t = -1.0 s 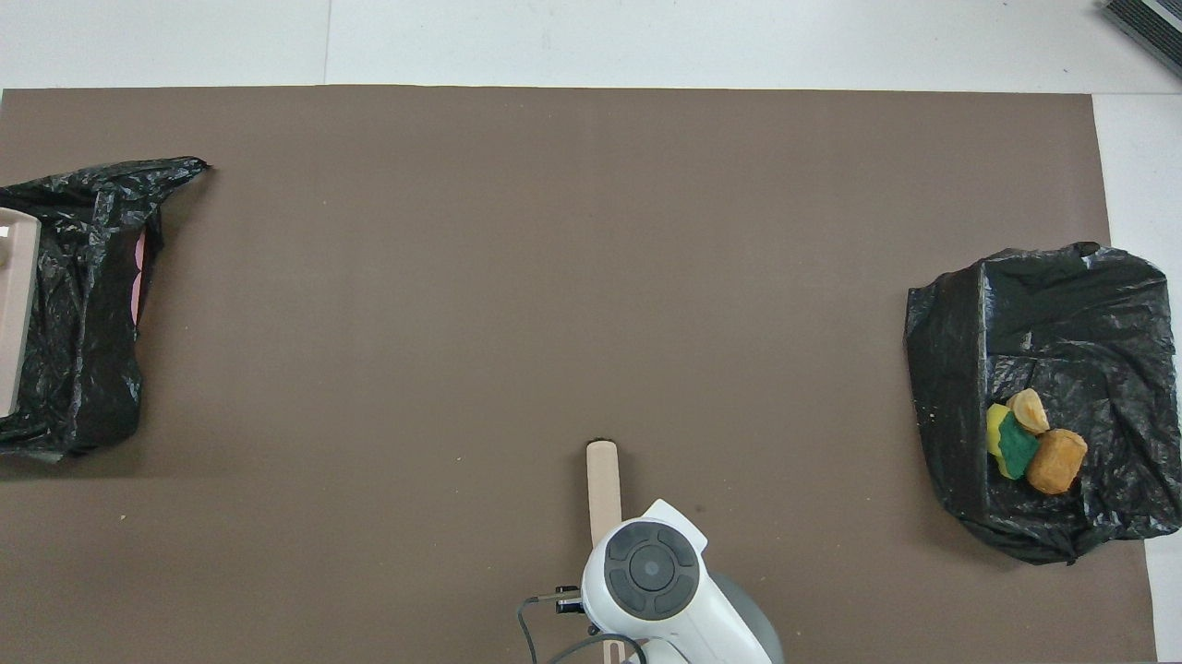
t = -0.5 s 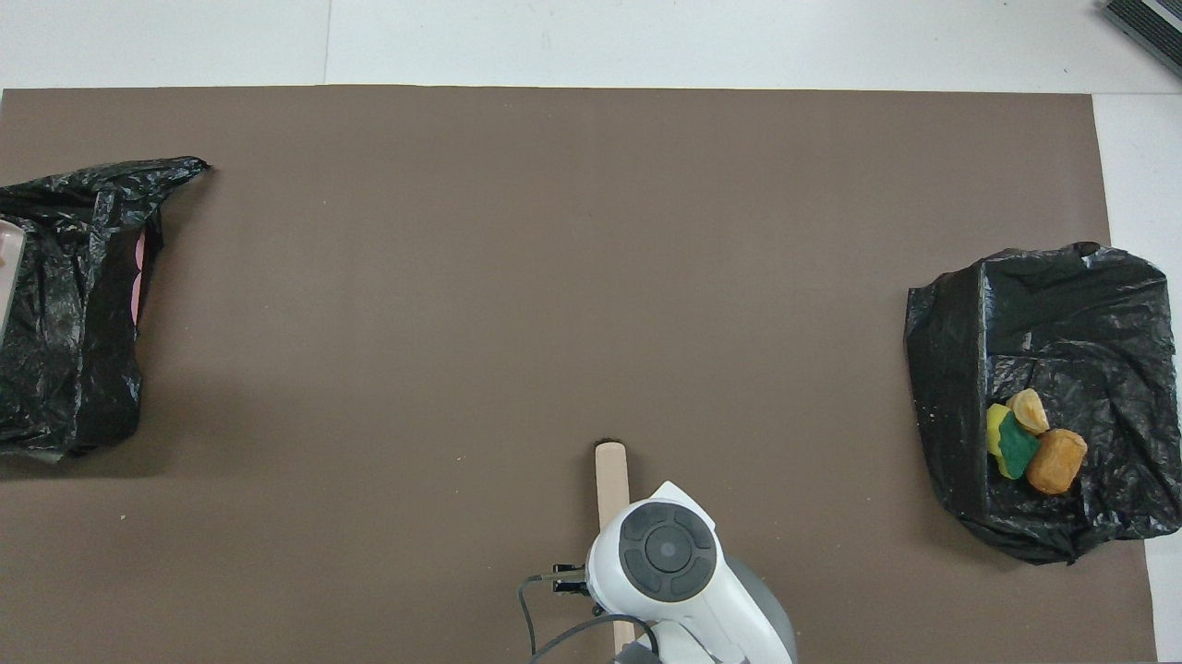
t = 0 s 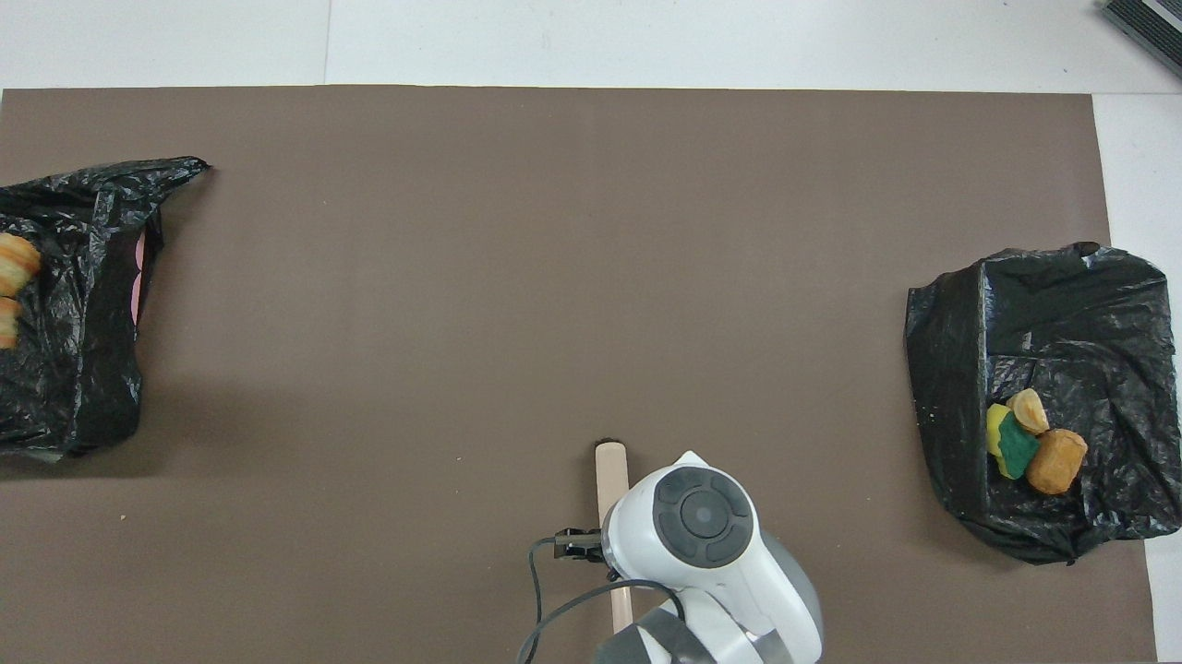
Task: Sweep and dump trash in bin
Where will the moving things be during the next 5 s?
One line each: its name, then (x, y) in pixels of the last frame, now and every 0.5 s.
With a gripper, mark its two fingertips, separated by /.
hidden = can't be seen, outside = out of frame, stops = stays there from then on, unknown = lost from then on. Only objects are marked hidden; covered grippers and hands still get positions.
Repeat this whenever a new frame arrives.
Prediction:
beige dustpan: hidden hidden (46, 282) (169, 255) (268, 260) (440, 273) (513, 273) (558, 268) (570, 265) stops
golden pastry: (13, 266) (6, 332) hidden hidden hidden (6, 332) stops
robot's left gripper: outside outside outside (61, 330)/(46, 307) (283, 350)/(262, 336) (455, 352)/(433, 346) (536, 346)/(512, 344) (579, 347)/(556, 347) (584, 337)/(561, 337) (593, 325)/(553, 325) (540, 267)/(466, 277)
robot's right gripper: (689, 489)/(616, 481) (810, 399)/(733, 375) (933, 340)/(846, 318) (1046, 328)/(948, 303) outside/(1161, 321) outside outside outside/(1180, 348) outside/(1148, 344) outside/(1129, 330) outside/(1126, 345)

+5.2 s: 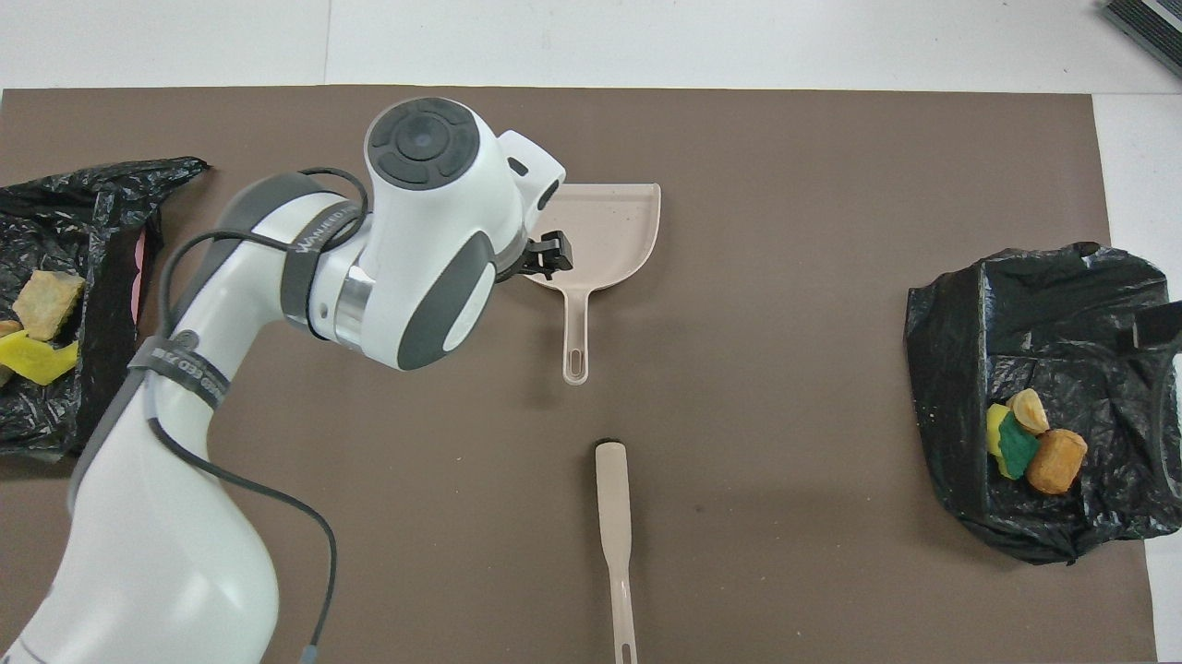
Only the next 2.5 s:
robot's left gripper: (478, 241)/(401, 251) (301, 230)/(218, 227) (172, 263)/(82, 253) (118, 270)/(23, 264) (94, 313)/outside (95, 315)/outside
robot's right gripper: outside/(1128, 357) outside/(1111, 367) outside/(1095, 362) outside/(1090, 357) stops

